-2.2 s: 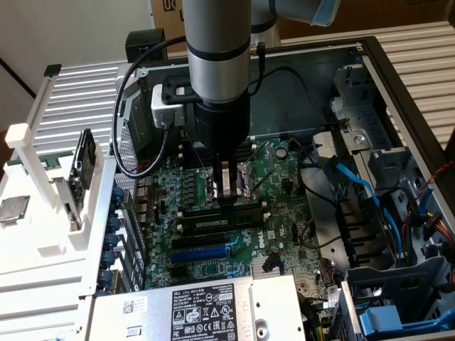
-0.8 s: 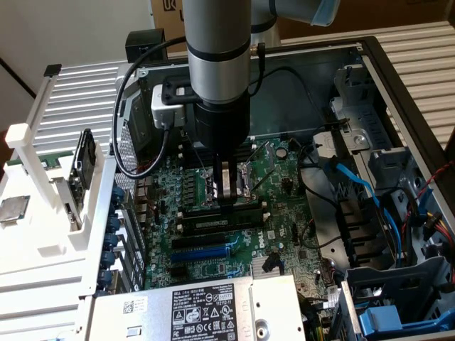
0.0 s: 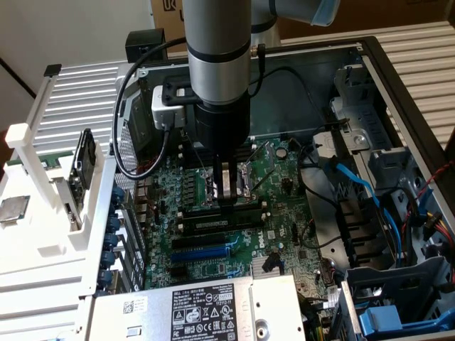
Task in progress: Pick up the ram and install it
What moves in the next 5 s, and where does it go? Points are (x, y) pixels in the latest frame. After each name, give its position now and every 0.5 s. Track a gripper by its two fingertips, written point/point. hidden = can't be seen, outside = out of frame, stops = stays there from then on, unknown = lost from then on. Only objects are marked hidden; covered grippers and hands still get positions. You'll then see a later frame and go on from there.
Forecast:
black robot gripper: (227, 214)/(227, 211) (227, 213)/(227, 210) (227, 213)/(227, 210) (227, 212)/(227, 209) (227, 210)/(227, 207) (226, 207)/(226, 205) (224, 207)/(224, 205) (222, 208)/(222, 205) (220, 208)/(220, 205) (217, 209)/(217, 206) (214, 209)/(214, 206)

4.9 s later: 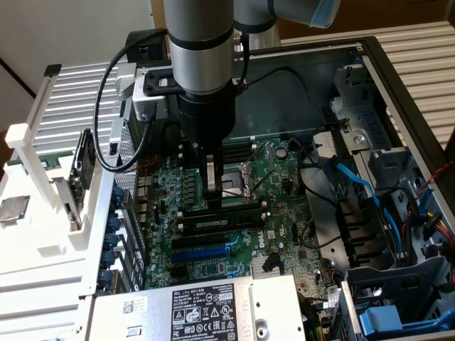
black robot gripper: (215, 209)/(215, 206) (210, 209)/(210, 206) (205, 210)/(205, 207) (205, 211)/(205, 208) (205, 212)/(205, 209) stops

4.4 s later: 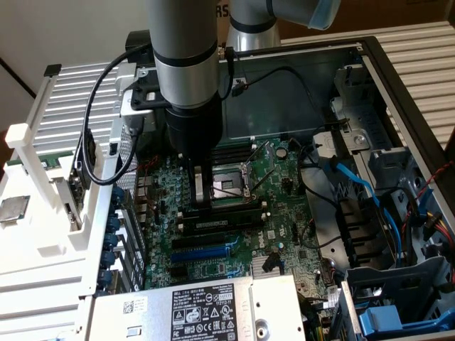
black robot gripper: (205, 217)/(205, 215) (205, 216)/(205, 213) (204, 214)/(204, 211) (204, 212)/(204, 209) (204, 210)/(204, 207) (204, 209)/(204, 206) (204, 207)/(204, 204) stops

